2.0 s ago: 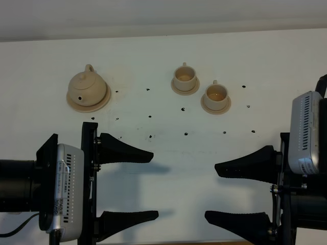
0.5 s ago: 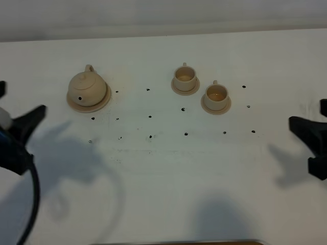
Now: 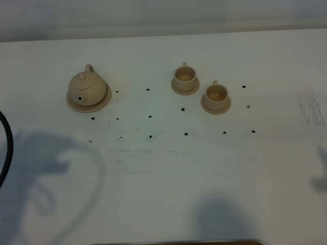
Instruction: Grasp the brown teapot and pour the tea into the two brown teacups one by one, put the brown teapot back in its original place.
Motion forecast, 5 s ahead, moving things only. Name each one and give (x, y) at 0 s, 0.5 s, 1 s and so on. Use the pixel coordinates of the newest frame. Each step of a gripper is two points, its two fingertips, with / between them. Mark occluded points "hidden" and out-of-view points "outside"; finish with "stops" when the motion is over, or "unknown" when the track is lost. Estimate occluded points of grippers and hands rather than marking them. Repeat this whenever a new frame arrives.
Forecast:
left gripper: outside outside outside outside (1, 64)/(15, 59) (4, 61)/(18, 59) (9, 57)/(22, 58) (10, 52)/(23, 55) (13, 48)/(25, 52) (26, 47)/(35, 50) (40, 37)/(44, 40)

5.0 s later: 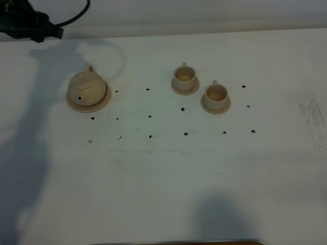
left gripper: (37, 36)/(41, 39) (77, 47)/(84, 49) (81, 54)/(88, 56) (84, 62)/(92, 64) (84, 65)/(90, 67) (80, 65)/(86, 68) (77, 65)/(83, 68) (74, 64)/(79, 66) (71, 63)/(76, 65) (68, 64)/(74, 66) (65, 66)/(71, 68)

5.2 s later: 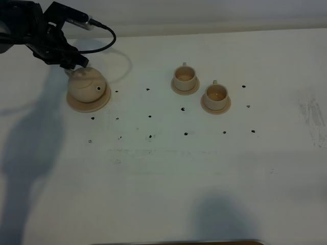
brown teapot: (86, 84) (86, 84) (85, 84) (84, 84) (83, 84) (83, 84) (83, 84) (83, 85) (82, 86) stops
left gripper: (64, 66)/(70, 68) (60, 66)/(67, 68) (58, 66)/(66, 68) (55, 69)/(65, 72) (51, 68)/(64, 73) (45, 63)/(63, 69) (43, 65)/(60, 70) (46, 74)/(63, 78) (43, 82)/(60, 85) (40, 90)/(57, 92) (41, 96)/(58, 99)

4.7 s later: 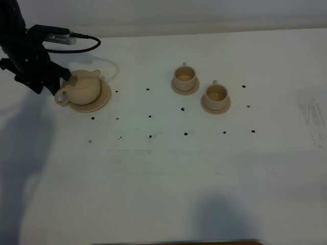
left gripper: (39, 93)/(56, 95) (42, 99)/(60, 101) (44, 99)/(61, 101) (49, 82)/(66, 86) (44, 94)/(62, 100) (42, 103)/(60, 110) (45, 104)/(63, 111) (44, 103)/(61, 109) (38, 103)/(56, 110) (44, 100)/(62, 108) (52, 97)/(69, 106)

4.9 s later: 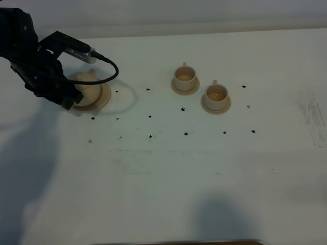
brown teapot: (81, 89) (81, 89) (81, 89) (81, 89) (81, 89) (81, 89) (81, 89) (85, 80) (97, 66) (126, 55) (149, 59)
left gripper: (51, 97)/(69, 107) (55, 96)/(71, 104) (55, 96)/(70, 104) (56, 96)/(70, 104) (59, 97)/(71, 104) (62, 97)/(71, 103) (65, 100)/(70, 103) (67, 90)/(71, 93) (79, 74)/(83, 78) (108, 59)/(111, 63) (130, 61)/(133, 65)

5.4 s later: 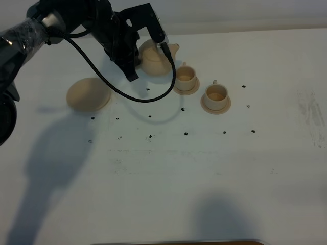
brown teapot: (155, 58) (165, 60) (175, 62) (185, 64) (186, 71) (187, 77) (188, 76) (188, 75) (189, 73) (190, 71) (190, 70)
left gripper: (137, 60)/(139, 64) (146, 60)/(148, 65) (155, 61)/(156, 65) (164, 62)/(165, 66) (166, 67)/(166, 71) (168, 70)/(167, 75) (169, 68)/(169, 73) (170, 66)/(169, 70) (172, 63)/(171, 67) (173, 60)/(172, 64) (174, 58)/(173, 62)

